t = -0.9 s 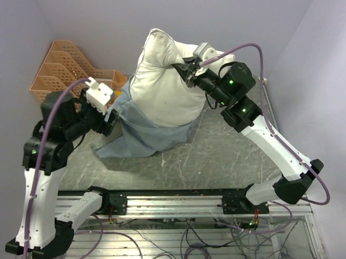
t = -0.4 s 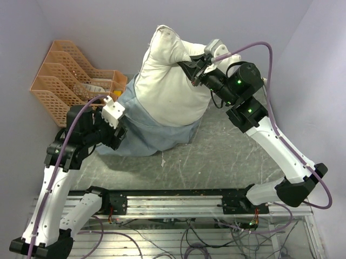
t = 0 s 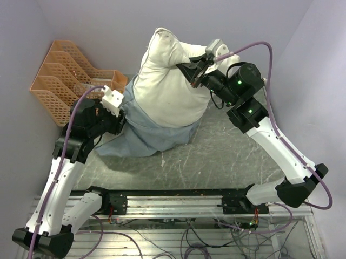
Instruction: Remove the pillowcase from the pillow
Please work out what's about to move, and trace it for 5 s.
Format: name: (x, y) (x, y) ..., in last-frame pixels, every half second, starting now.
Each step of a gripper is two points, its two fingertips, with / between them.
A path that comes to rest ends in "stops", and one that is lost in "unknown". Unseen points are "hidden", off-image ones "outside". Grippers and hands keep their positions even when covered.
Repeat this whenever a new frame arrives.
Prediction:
white pillow: (169, 90) (175, 86) (186, 85) (202, 85) (222, 83) (262, 82) (260, 72) (243, 68) (221, 78) (214, 96) (219, 97)
blue pillowcase: (144, 128) (146, 126) (151, 124) (153, 128) (152, 141) (151, 154) (150, 152) stops
robot's left gripper: (119, 114)/(128, 119) (116, 122)/(116, 122) (110, 127)/(110, 127) (105, 134)/(105, 134) (97, 140)/(97, 140) (90, 151)/(90, 151) (104, 125)/(104, 125) (116, 111)/(131, 122) (103, 109)/(120, 119) (94, 109)/(114, 116) (97, 132)/(116, 134)
robot's right gripper: (175, 59)/(176, 58) (194, 47)/(195, 46) (230, 37)/(231, 37) (261, 40)/(262, 41) (292, 39)/(293, 40) (319, 40)/(320, 42) (286, 30)/(287, 31) (275, 2)/(276, 3) (258, 78)/(258, 79) (237, 89)/(249, 102) (247, 121)/(261, 135)

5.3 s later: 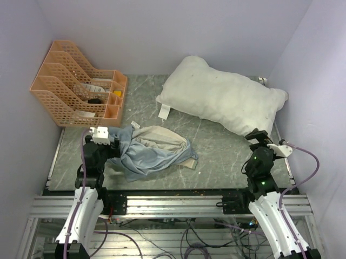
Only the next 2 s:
robot's right gripper: (257, 128)/(270, 143) (253, 138)/(270, 151) (235, 145)/(254, 149) (237, 140)/(256, 144) (236, 137)/(256, 141)

